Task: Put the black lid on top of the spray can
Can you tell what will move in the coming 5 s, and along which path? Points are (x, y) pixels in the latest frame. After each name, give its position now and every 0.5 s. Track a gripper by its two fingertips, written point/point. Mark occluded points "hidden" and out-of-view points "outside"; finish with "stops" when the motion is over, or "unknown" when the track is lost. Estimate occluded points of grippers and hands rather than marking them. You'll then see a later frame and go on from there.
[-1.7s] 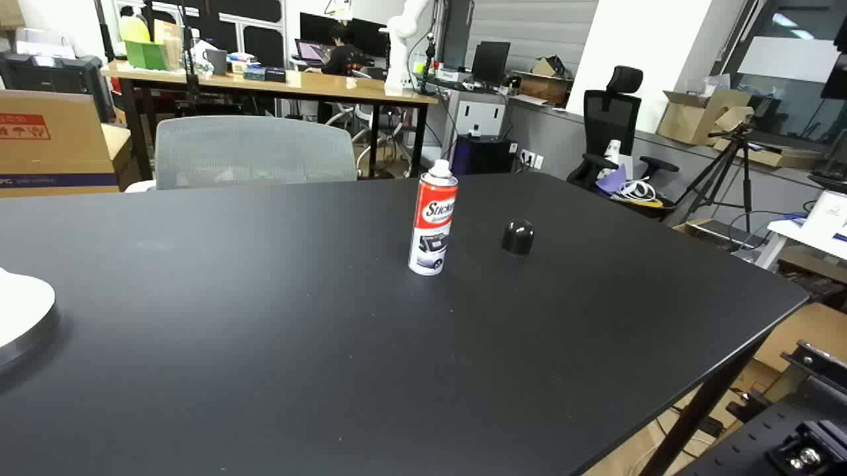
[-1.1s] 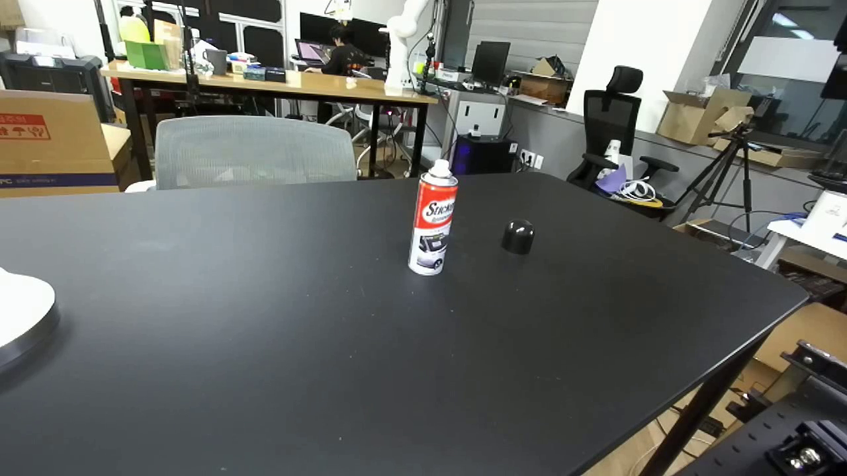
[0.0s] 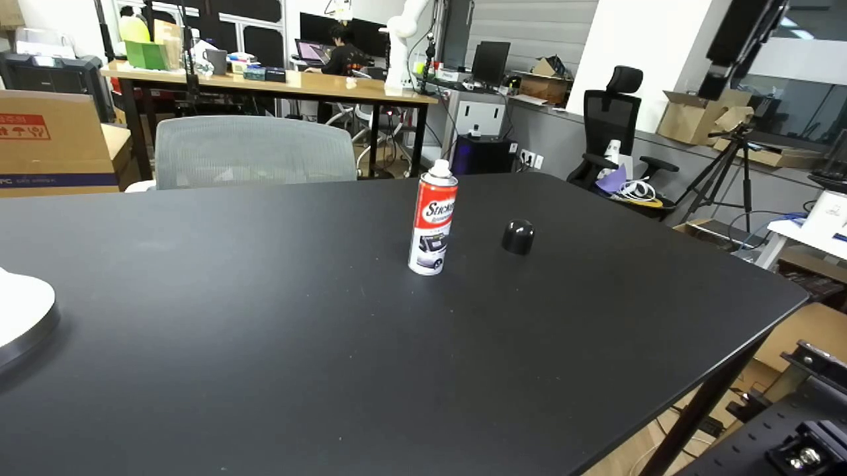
black plastic lid: (517, 238) (517, 238) (517, 238) (517, 238) (517, 238) (517, 238) (517, 238) (518, 238) (518, 237) (511, 219) (492, 164)
gripper: (735, 73)/(712, 94) (635, 113)/(613, 128) (601, 135)/(579, 148) (590, 152)/(563, 164) (568, 177)/(537, 189) (551, 198)/(519, 209) (546, 213)/(513, 222) (536, 222)/(508, 227) (530, 226)/(511, 229) (523, 208)/(503, 212) (502, 153)/(483, 157)

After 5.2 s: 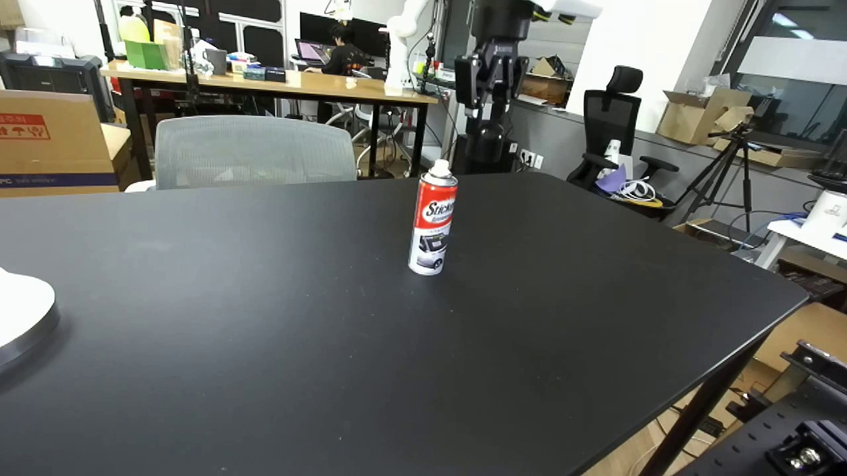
black plastic lid: (484, 141) (463, 123) (454, 141) (447, 146) (440, 151) (437, 156) (440, 159) stops
gripper: (494, 128)/(474, 134) (471, 106)/(450, 111) (462, 123)/(442, 129) (458, 139)/(438, 146) (441, 134)/(423, 142) (443, 138)/(424, 145) (449, 141)/(430, 148) (448, 147)/(429, 153) stops

